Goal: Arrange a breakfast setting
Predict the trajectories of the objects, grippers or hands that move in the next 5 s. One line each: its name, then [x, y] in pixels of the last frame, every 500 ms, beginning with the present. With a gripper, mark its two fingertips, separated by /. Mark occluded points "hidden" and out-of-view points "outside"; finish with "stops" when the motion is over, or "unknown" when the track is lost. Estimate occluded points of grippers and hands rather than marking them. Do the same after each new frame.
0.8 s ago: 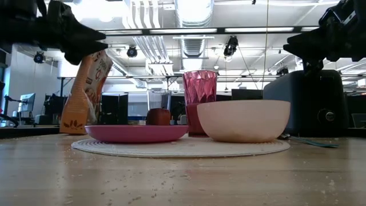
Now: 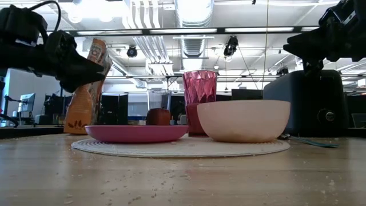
robot's left gripper: [105, 77]/[104, 70] [104, 75]/[103, 67] [100, 65]/[97, 57] stops

